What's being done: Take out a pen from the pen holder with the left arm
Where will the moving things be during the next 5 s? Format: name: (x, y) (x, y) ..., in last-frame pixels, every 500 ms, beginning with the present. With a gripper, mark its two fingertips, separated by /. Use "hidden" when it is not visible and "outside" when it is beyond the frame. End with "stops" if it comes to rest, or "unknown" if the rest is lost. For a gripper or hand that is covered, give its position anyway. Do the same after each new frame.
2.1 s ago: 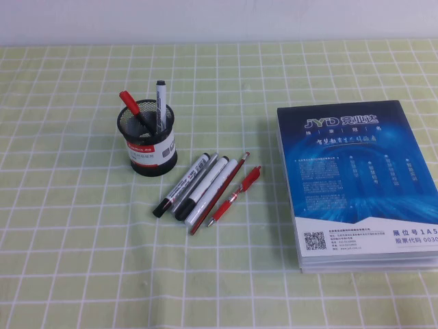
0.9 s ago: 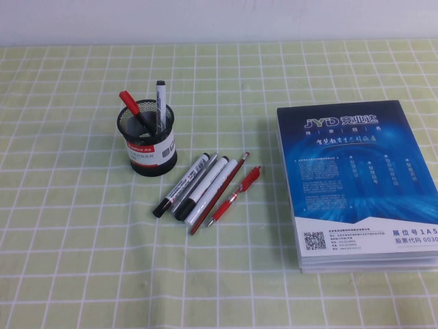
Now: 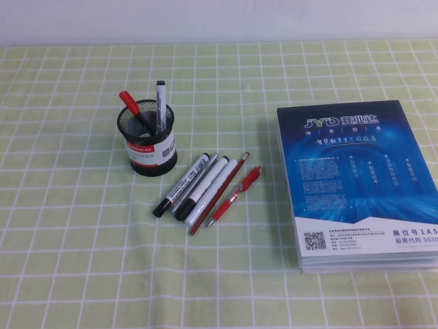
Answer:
robot's left gripper: outside outside (30, 150)/(30, 150) (46, 140)/(46, 140) (79, 133)/(84, 131) (94, 105)/(112, 91) (118, 99)/(134, 86) (126, 105)/(143, 93) (132, 109)/(151, 102) (120, 103)/(139, 95) (124, 93)/(143, 84)

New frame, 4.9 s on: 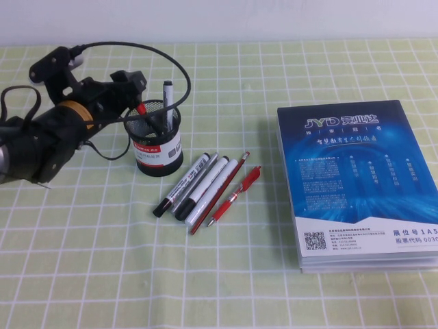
black marker with red caps: (151, 124) (151, 124) (152, 124) (153, 124) (153, 124) (154, 124) (155, 124) (154, 124) (150, 126) (145, 116) (136, 94)
robot's left gripper: (122, 88)/(140, 79) (126, 95)/(144, 87) (134, 99)/(151, 91) (134, 100)/(150, 92) (133, 102)/(150, 94) (136, 100)/(147, 95) (139, 98)/(144, 96) (136, 100)/(148, 96) (128, 95)/(143, 90) (135, 94)/(142, 92) (140, 90)/(143, 89)

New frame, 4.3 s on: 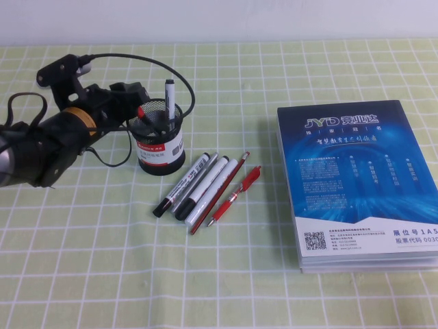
black marker with red caps: (149, 125) (140, 103) (130, 80) (121, 58) (139, 79) (141, 86) (122, 104) (111, 108) (85, 214) (144, 205) (203, 196)
white marker with black end: (170, 120) (164, 121) (158, 122) (153, 123) (156, 122) stops
robot's left gripper: (131, 93)/(140, 90) (140, 94)/(143, 93) (132, 68)/(135, 68) outside (130, 14)/(133, 15) (131, 35)/(135, 36) (116, 54)/(120, 55) (102, 56)/(106, 57) (100, 158)/(104, 159) (187, 165)/(190, 167) (246, 152)/(249, 154)

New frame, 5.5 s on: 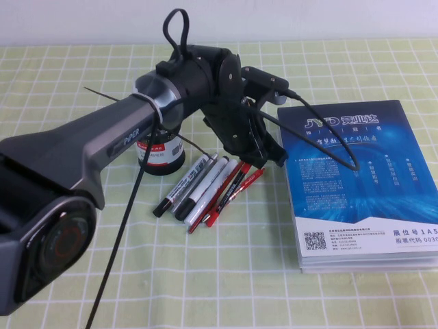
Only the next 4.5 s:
robot's left gripper: (257, 160)/(260, 162) (255, 158)/(258, 160) (249, 152)/(261, 159) (232, 96)/(232, 96) (152, 148)/(152, 148) (115, 193)/(115, 193) (57, 211)/(57, 211) outside outside unknown

